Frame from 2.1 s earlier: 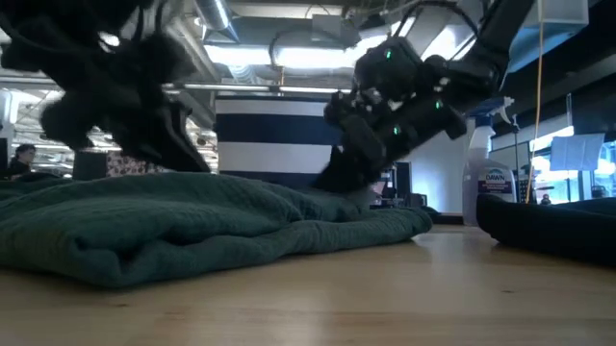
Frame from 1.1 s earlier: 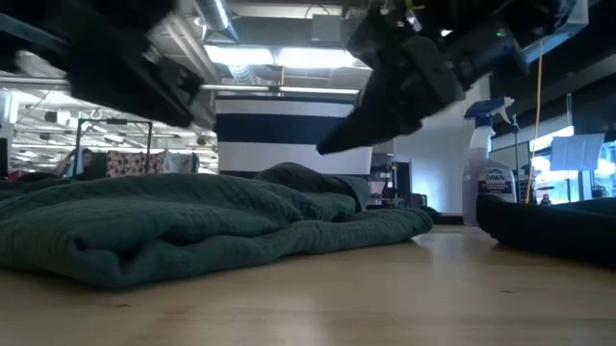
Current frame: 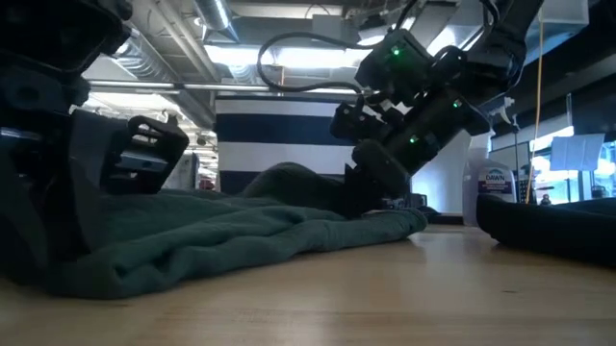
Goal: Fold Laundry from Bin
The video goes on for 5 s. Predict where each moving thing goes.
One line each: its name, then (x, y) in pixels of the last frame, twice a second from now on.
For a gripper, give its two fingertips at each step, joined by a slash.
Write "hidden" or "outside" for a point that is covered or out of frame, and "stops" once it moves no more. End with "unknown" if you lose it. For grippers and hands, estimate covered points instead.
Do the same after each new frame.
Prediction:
robot's left gripper: (48, 292)/(0, 301) outside (113, 80)/(95, 77) (162, 207)/(156, 210) (155, 219)/(149, 223) (178, 60)/(172, 58) outside stops
robot's right gripper: (321, 229)/(321, 229) (299, 207)/(299, 207) (267, 153)/(267, 153) (265, 192)/(265, 192) (297, 245)/(297, 245) (236, 20)/(236, 20) outside outside outside (407, 2)/(407, 2) (408, 1)/(407, 2)

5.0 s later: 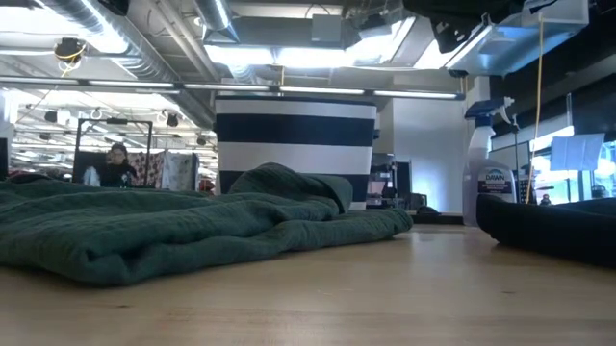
robot's left gripper: outside outside (72, 101)/(56, 97) outside (3, 170)/outside (56, 172)/outside (40, 217)/outside (8, 212)/outside (73, 198)/(5, 242) (58, 212)/(29, 230) (58, 202)/(57, 203)
robot's right gripper: (408, 1)/(407, 2) (407, 1)/(407, 2) (408, 1)/(407, 2) (408, 1)/(407, 2) (405, 4)/(404, 5) outside outside outside outside (301, 41)/(301, 42) (238, 92)/(225, 86)

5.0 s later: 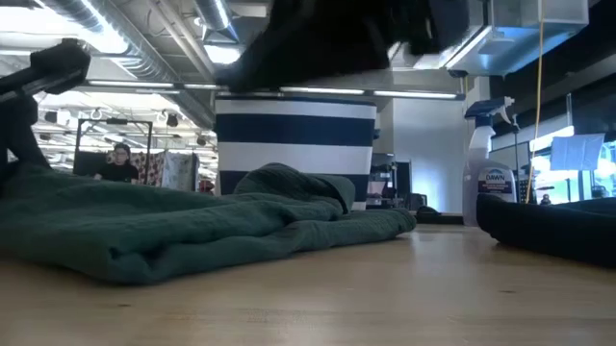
dark green garment: (173, 222) (174, 218) (175, 213) (168, 203) (158, 197) (146, 184) (159, 194) (178, 240) stops
robot's left gripper: (58, 202)/(57, 203) (61, 197)/(60, 198) (83, 161)/(82, 162) (78, 153)/(77, 154) (11, 179)/(9, 180) outside outside outside outside outside outside
robot's right gripper: (238, 92)/(225, 86) (279, 249)/(237, 174) (272, 287)/(240, 201) (256, 236)/(244, 176) (245, 199)/(245, 196) (310, 195)/(310, 194) (381, 253)/(380, 250) (375, 188)/(361, 161) (389, 220)/(328, 163) (385, 280)/(327, 200) (373, 260)/(320, 183)

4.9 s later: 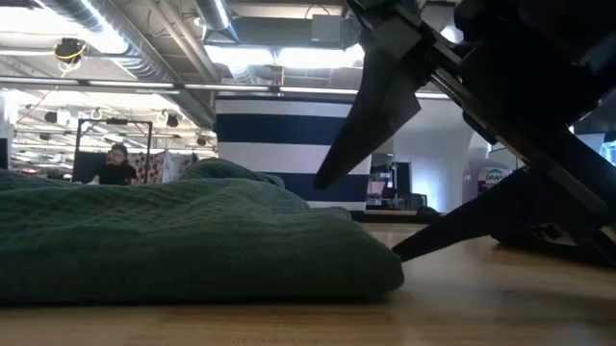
dark green garment: (178, 240) (172, 239) (166, 237) (156, 208) (146, 179) (141, 159) (140, 154) (140, 157) (142, 157) (142, 161) (142, 164)
robot's right gripper: (378, 263)/(325, 188) (372, 302)/(310, 218) (293, 272)/(246, 188) (269, 231)/(266, 225) (221, 164)/(221, 162) (200, 100)/(201, 100) (205, 92)/(207, 92) (201, 99)/(202, 99) (205, 95)/(206, 95) (203, 101)/(204, 101) (203, 104)/(204, 104)

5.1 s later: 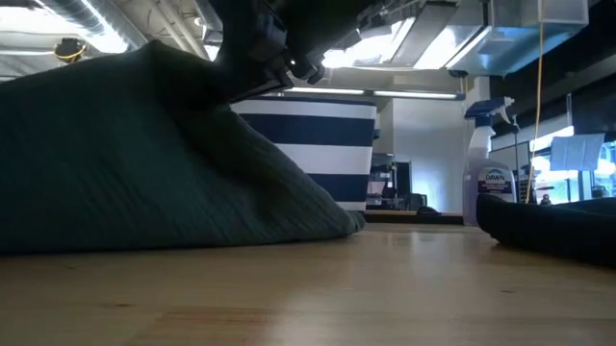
dark green garment: (142, 164) (146, 172) (166, 177) (154, 186) (152, 179) (156, 174) (160, 170) (171, 154) (185, 124) (192, 122) (183, 130)
robot's left gripper: outside outside outside (13, 137)/(13, 138) (125, 72)/(125, 72) (145, 74)/(145, 74) (146, 77)/(146, 77) (96, 73)/(96, 73) outside outside outside
robot's right gripper: (202, 104)/(203, 104) (205, 116)/(206, 116) (275, 80)/(281, 79) outside outside/(188, 10) (141, 63)/(205, 90) (160, 164)/(225, 168) (273, 159)/(278, 157) (290, 31)/(290, 32) outside outside

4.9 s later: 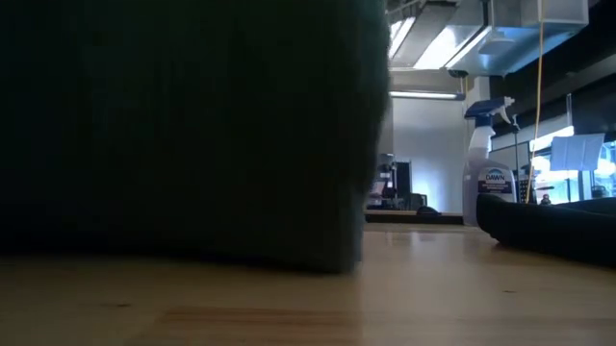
dark green garment: (185, 127) (174, 141) (168, 140) (173, 142) (180, 141) (193, 128) (177, 159) (180, 185) (167, 209) (159, 223) (159, 224)
robot's left gripper: outside outside outside outside outside outside (79, 94)/(79, 94) (133, 136)/(133, 136) (51, 89)/(51, 89) outside (128, 86)/(88, 84)
robot's right gripper: outside (241, 15)/(241, 15) (249, 41)/(249, 41) (289, 70)/(289, 70) (320, 77)/(320, 77) (381, 18)/(381, 18) (293, 106)/(293, 106) (295, 157)/(295, 157) (330, 125)/(329, 127) (370, 146)/(359, 161) (311, 156)/(321, 170)

